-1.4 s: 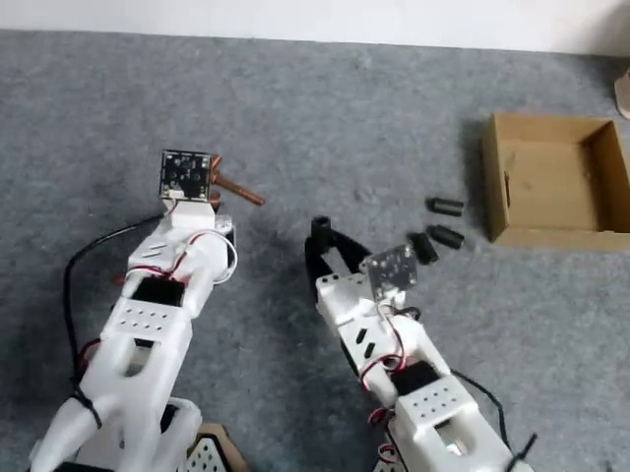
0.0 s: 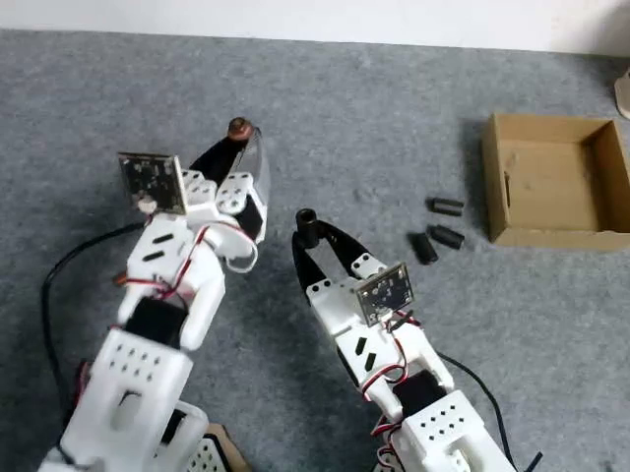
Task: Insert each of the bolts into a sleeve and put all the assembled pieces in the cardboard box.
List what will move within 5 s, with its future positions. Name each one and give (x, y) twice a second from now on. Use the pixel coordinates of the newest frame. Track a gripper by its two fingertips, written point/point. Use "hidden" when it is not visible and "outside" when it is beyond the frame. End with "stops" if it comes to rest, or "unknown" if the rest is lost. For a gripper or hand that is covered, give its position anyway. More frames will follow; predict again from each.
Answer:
copper bolt: (245, 153) (280, 180) (296, 195) (298, 217) hidden (370, 239) (410, 216) (456, 184) hidden hidden hidden
black sleeve: (307, 227) (308, 230) (308, 231) hidden (321, 256) (361, 242) (412, 214) (457, 181) hidden hidden hidden
left gripper: (234, 137)/(255, 130) (270, 164)/(292, 158) (286, 181)/(309, 177) (289, 205)/(310, 202) (281, 213)/(329, 216) (250, 203)/(303, 199) (247, 191)/(298, 187) stops
right gripper: (296, 234)/(318, 222) (297, 236)/(319, 224) (297, 236)/(319, 224) (295, 239)/(317, 227) (308, 254)/(329, 244) (350, 245)/(372, 238) (399, 219)/(422, 218) (460, 183)/(482, 184) (521, 167)/(543, 170) (513, 182)/(535, 186) (507, 188)/(535, 192)

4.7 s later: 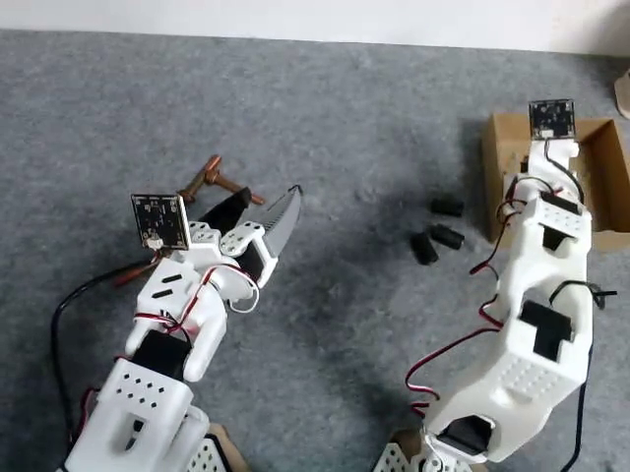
black sleeve: (447, 236) (447, 236) (447, 236) (447, 236) (447, 236) (447, 236) (446, 233) (442, 219) (444, 205) (443, 203) (438, 205)
left gripper: (247, 191)/(298, 187) (247, 191)/(298, 187) (247, 191)/(298, 187) (247, 191)/(298, 188) (245, 193)/(296, 192) (238, 193)/(289, 190) (236, 192)/(287, 188) (235, 192)/(286, 188) (232, 190)/(273, 183) (214, 183)/(249, 171) (196, 184)/(227, 166)
right gripper: (510, 188)/(533, 192) (505, 188)/(537, 193) (495, 180)/(531, 183) (480, 179)/(519, 178) (454, 212)/(484, 191) (445, 241)/(460, 213) (442, 240)/(454, 218) (437, 226)/(451, 210) (434, 205)/(455, 197) (431, 199)/(454, 197) (426, 202)/(449, 202)

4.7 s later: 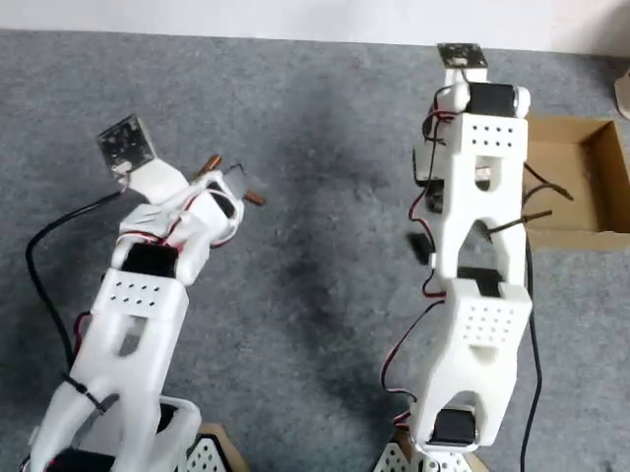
copper bolt: (235, 189) (235, 189) (235, 189) (235, 189) (235, 189) (233, 192) (226, 203) (225, 208) (230, 211) (246, 220) (249, 215)
black sleeve: (442, 203) (435, 206) hidden hidden hidden hidden hidden (359, 262) (358, 256) (354, 248) (334, 228)
left gripper: (205, 180)/(239, 165) (191, 187)/(219, 167) (195, 189)/(222, 165) (200, 193)/(225, 169) (205, 197)/(228, 174) (210, 199)/(230, 179) (214, 198)/(227, 188) (213, 198)/(226, 191) (219, 201)/(232, 193) (236, 207)/(249, 201) (238, 199)/(252, 195)
right gripper: (430, 198)/(454, 198) (423, 205)/(446, 205) (411, 246)/(435, 246) (408, 250)/(431, 249) (404, 254)/(427, 252) (395, 259)/(419, 257) (367, 268)/(390, 262) (348, 267)/(371, 258) (346, 260)/(369, 252) (342, 250)/(365, 243) (321, 228)/(344, 217)

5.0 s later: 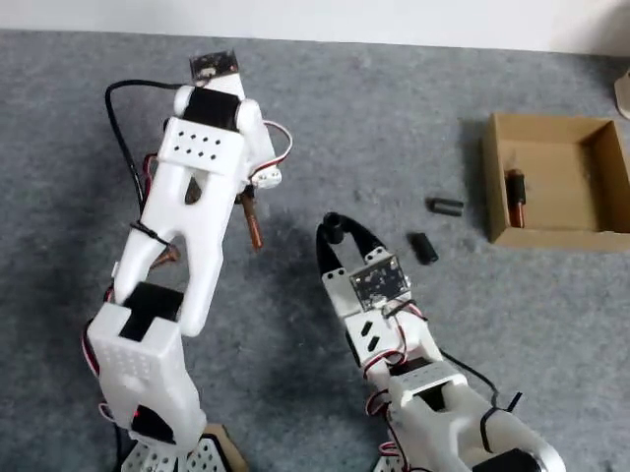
copper bolt: (249, 215) (269, 215) (278, 213) (278, 195) (275, 184) (290, 197) (297, 209) (299, 208) (305, 213) (312, 219) (328, 231)
black sleeve: (334, 228) (326, 232) (326, 232) (326, 238) (325, 250) (314, 250) (312, 250) (312, 250) hidden hidden hidden
left gripper: (238, 199)/(252, 195) (260, 197)/(275, 194) (268, 193)/(284, 190) (265, 174)/(283, 171) (261, 167)/(279, 163) (275, 179)/(293, 174) (282, 193)/(302, 188) (284, 191)/(305, 186) (292, 196)/(313, 192) (301, 205)/(322, 200) (300, 211)/(335, 209)
right gripper: (321, 228)/(344, 217) (314, 233)/(336, 221) (314, 233)/(336, 221) (314, 239)/(336, 227) (312, 251)/(334, 239) (302, 250)/(324, 238) (300, 250)/(322, 238) (300, 250)/(322, 238) (303, 246)/(325, 234) (307, 240)/(329, 229) (320, 239)/(343, 229)

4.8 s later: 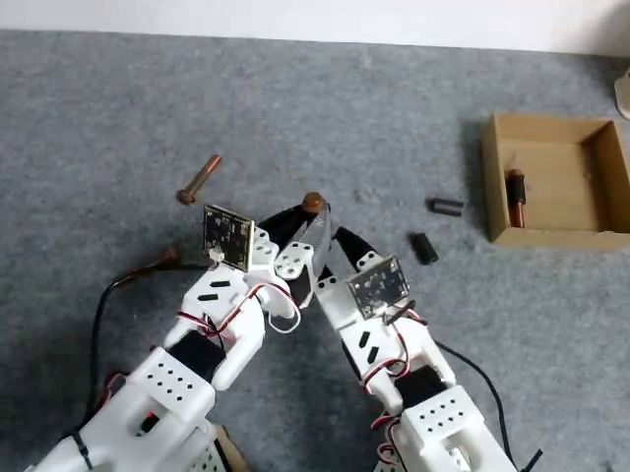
copper bolt: (316, 223) (347, 241) (386, 244) (448, 220) hidden hidden hidden hidden hidden hidden hidden
black sleeve: hidden (359, 252) (386, 246) (448, 221) hidden hidden hidden hidden hidden hidden hidden
left gripper: (307, 209)/(328, 206) (290, 213)/(345, 213) (284, 214)/(353, 217) (285, 214)/(353, 217) (285, 214)/(353, 218) (283, 214)/(352, 217) (280, 213)/(350, 216) (278, 212)/(347, 214) (274, 210)/(343, 212) (269, 209)/(338, 208) (266, 207)/(335, 206)
right gripper: (309, 237)/(332, 226) (336, 242)/(360, 233) (374, 239)/(398, 235) (436, 214)/(460, 213) (501, 177)/(524, 179) (524, 169)/(548, 173) (524, 183)/(548, 187) (523, 196)/(549, 201) (503, 203)/(531, 204) (470, 204)/(501, 199) (442, 217)/(472, 205)

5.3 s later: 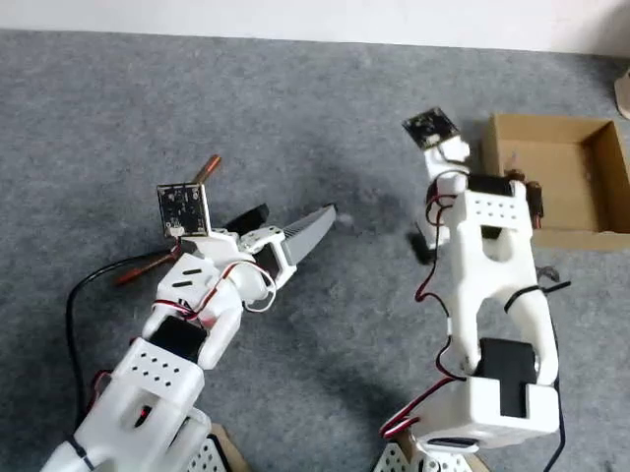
right gripper: (428, 234)/(456, 218) (423, 255)/(451, 237) (420, 261)/(447, 242) (418, 259)/(445, 241) (418, 247)/(447, 230) (412, 238)/(443, 225) (404, 229)/(437, 220) (406, 221)/(438, 217) (418, 233)/(449, 233) (413, 247)/(444, 247) (411, 252)/(441, 250)

